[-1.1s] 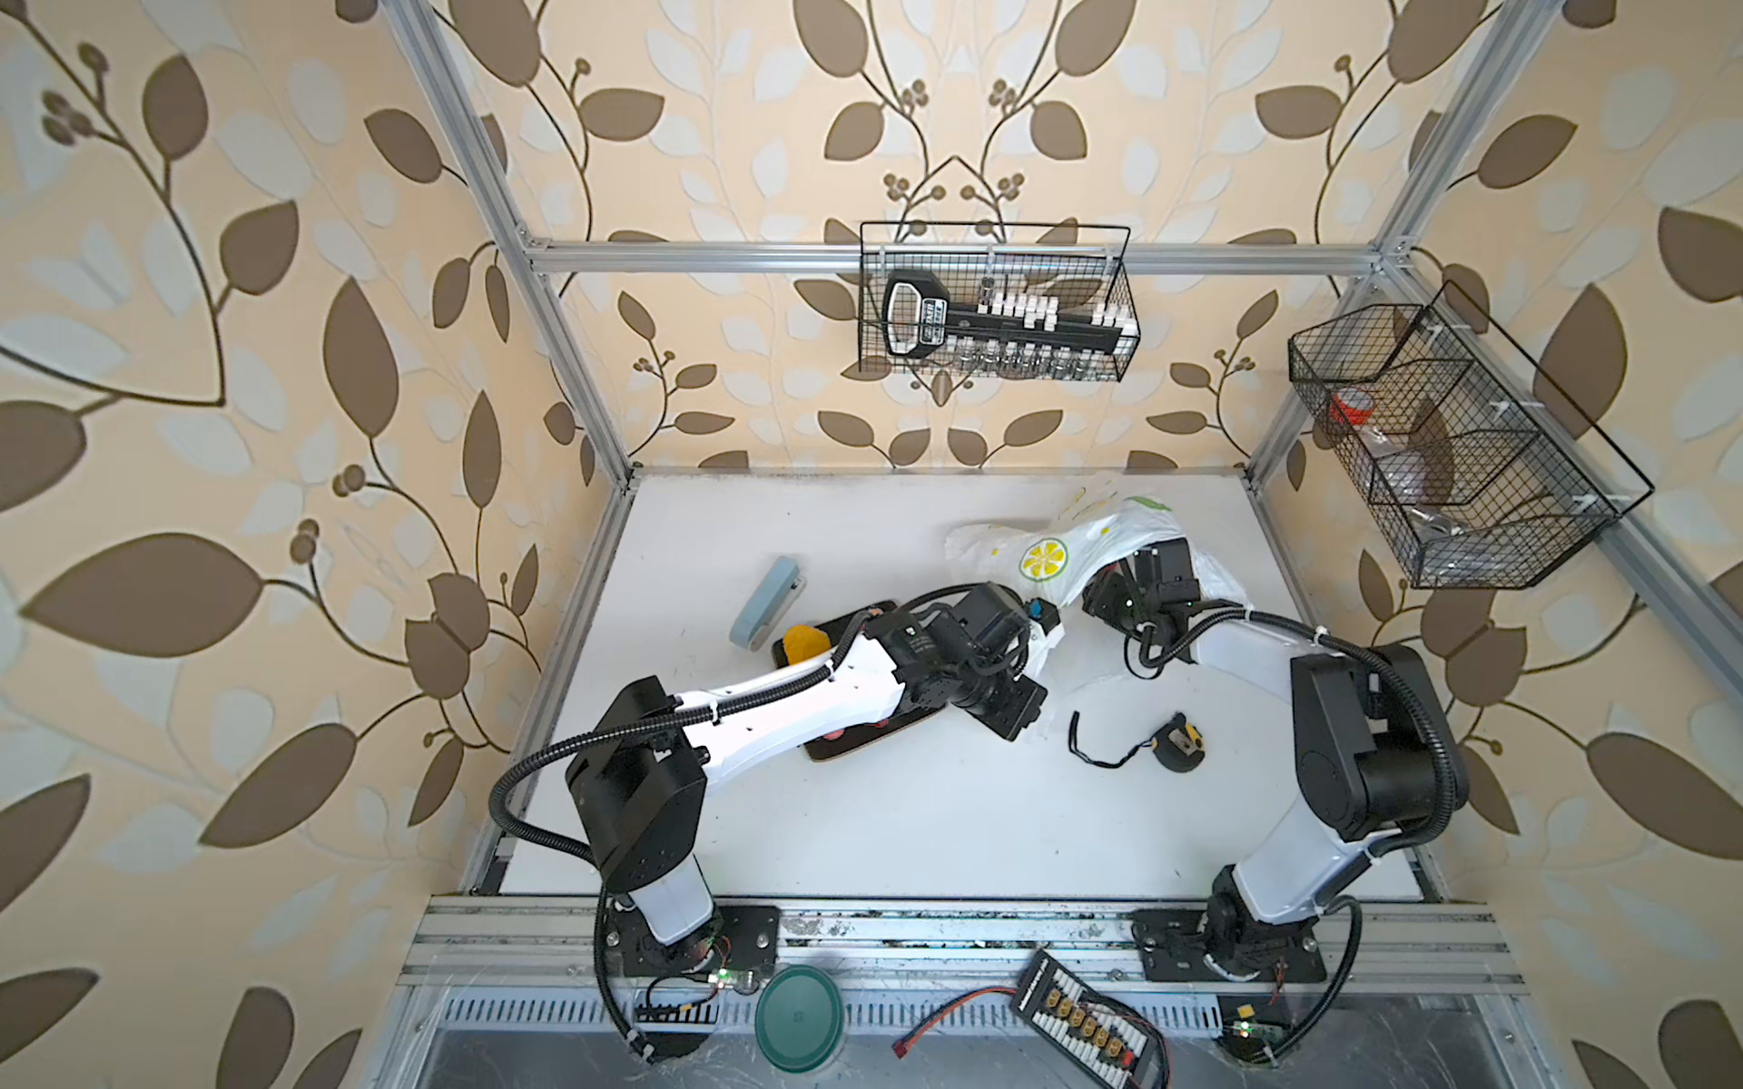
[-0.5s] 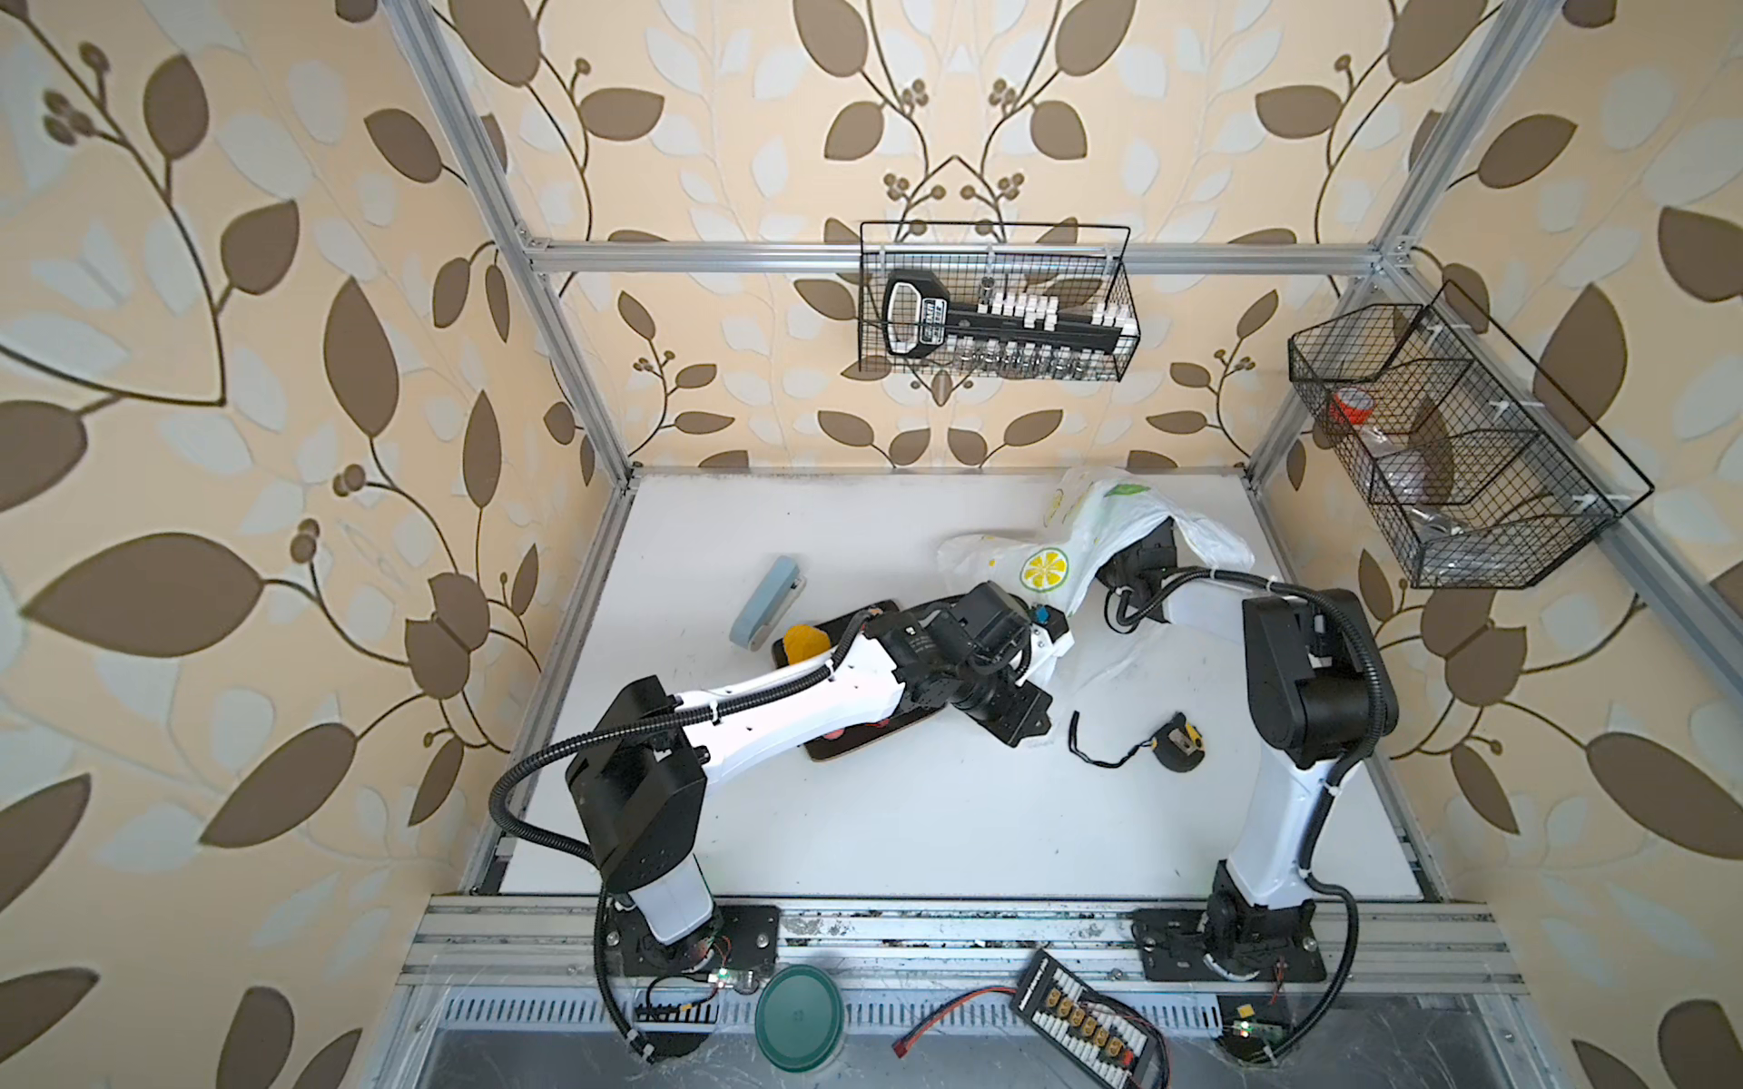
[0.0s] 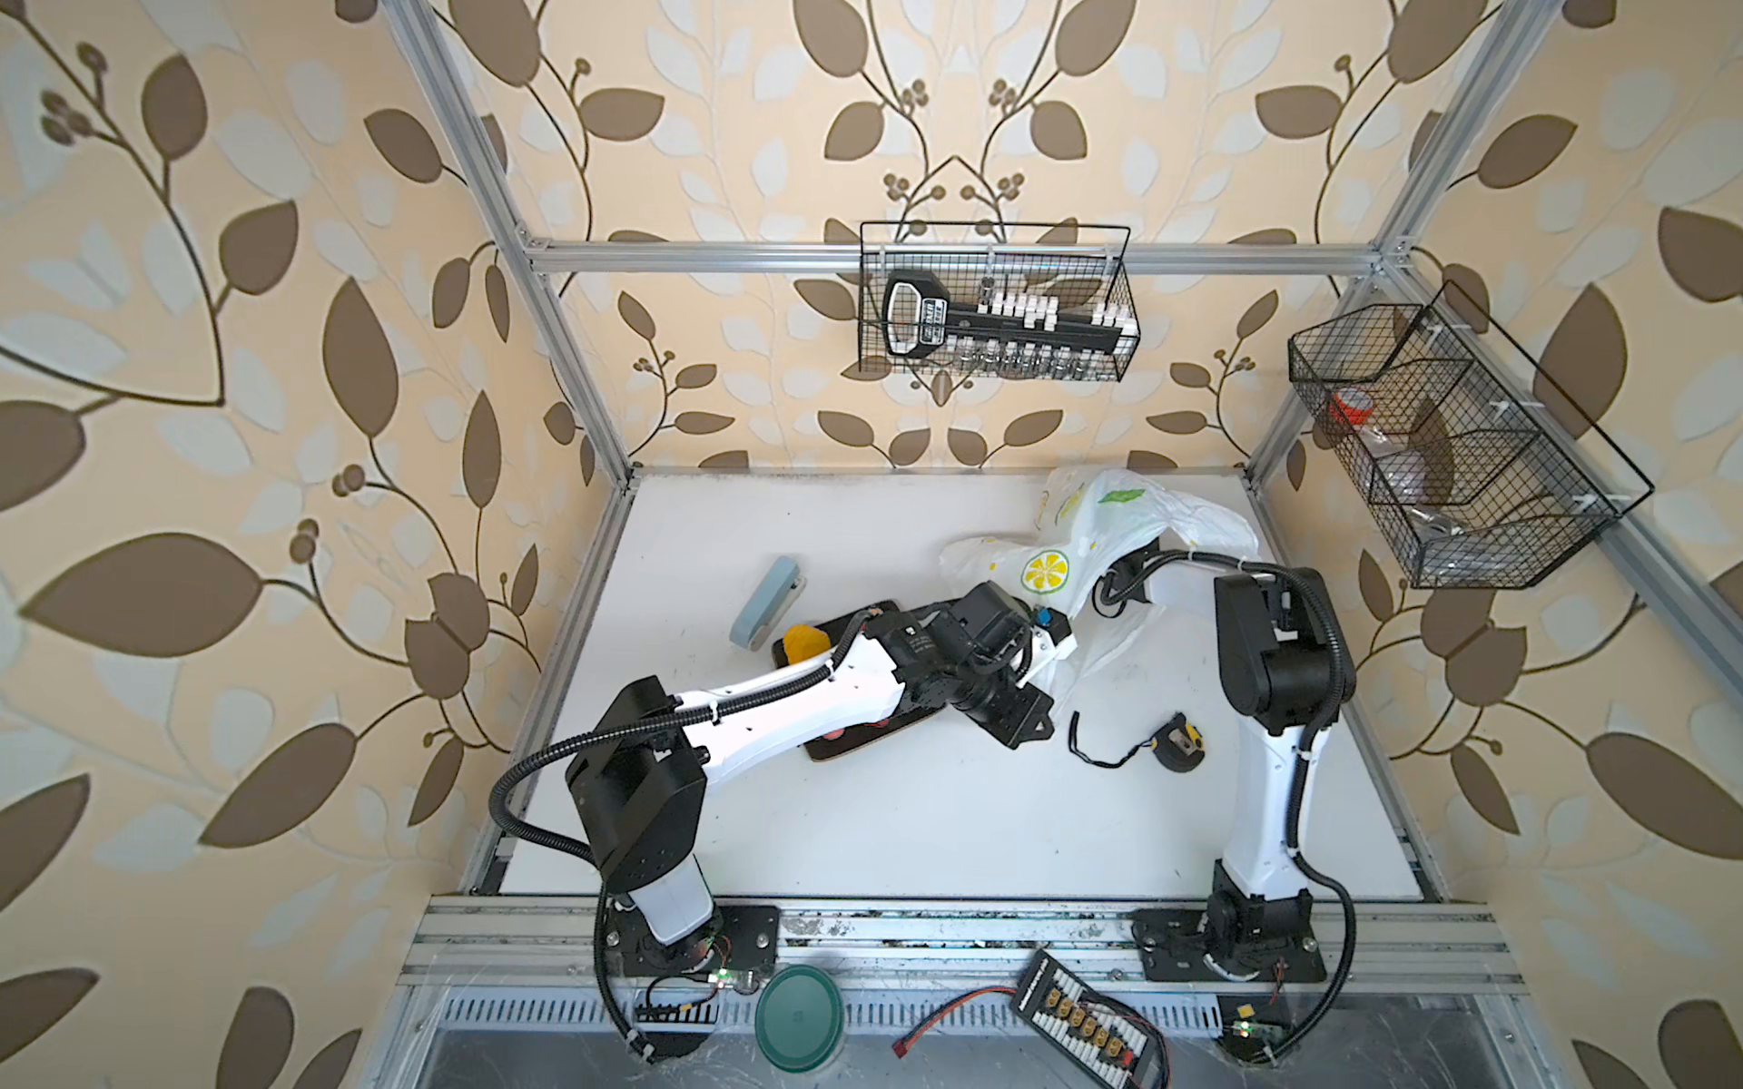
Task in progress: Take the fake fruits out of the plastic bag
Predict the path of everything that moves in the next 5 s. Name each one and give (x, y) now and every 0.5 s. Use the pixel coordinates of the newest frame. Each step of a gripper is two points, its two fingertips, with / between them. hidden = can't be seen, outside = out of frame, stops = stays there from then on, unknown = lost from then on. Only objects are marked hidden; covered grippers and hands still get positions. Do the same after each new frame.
red fake apple: hidden hidden (1089, 598) (1096, 650) (1111, 658) (1124, 622) (972, 641) (864, 634) (847, 640) stops
robot's left gripper: (1050, 733)/(1051, 734) (1043, 723)/(1044, 724) (1015, 668)/(1017, 669) (1033, 647)/(1034, 648) (1025, 638)/(1055, 650) (987, 642)/(1046, 674) (780, 603)/(856, 588) (653, 666)/(728, 621) (638, 688)/(713, 641) (654, 675)/(732, 634) (643, 655)/(717, 615)
robot's right gripper: (1071, 536)/(1102, 558) (1074, 546)/(1099, 562) (1068, 600)/(1094, 614) (1080, 636)/(1103, 648) (1103, 664)/(1126, 676) (1130, 621)/(1157, 627) (940, 671)/(967, 650) (841, 629)/(869, 610) (830, 641)/(861, 621) (827, 627)/(870, 603) (1043, 560)/(1099, 553)

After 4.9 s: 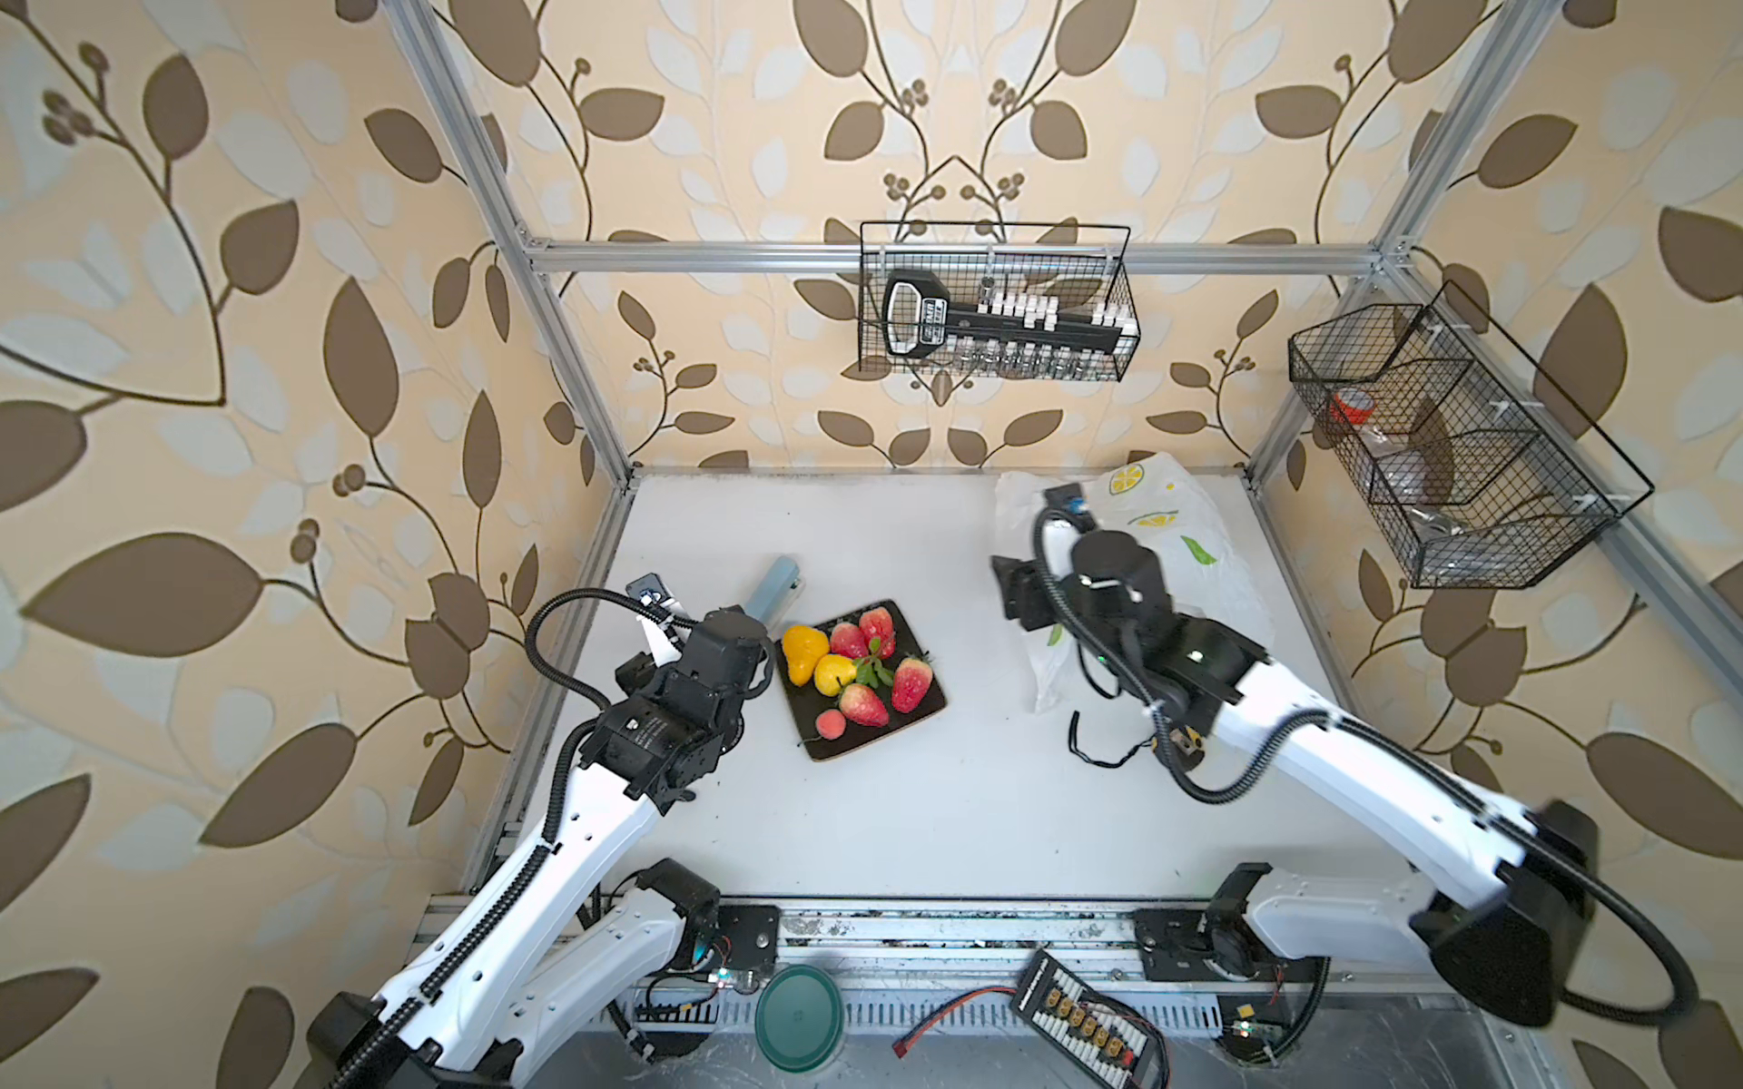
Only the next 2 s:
robot's left gripper: (646, 655)/(722, 616) (634, 664)/(704, 632) (666, 662)/(734, 645) (691, 652)/(755, 642) (695, 648)/(759, 639)
robot's right gripper: (993, 562)/(1046, 549) (1190, 638)/(1251, 656) (1166, 619)/(1224, 631) (1150, 619)/(1215, 628) (1141, 619)/(1207, 625)

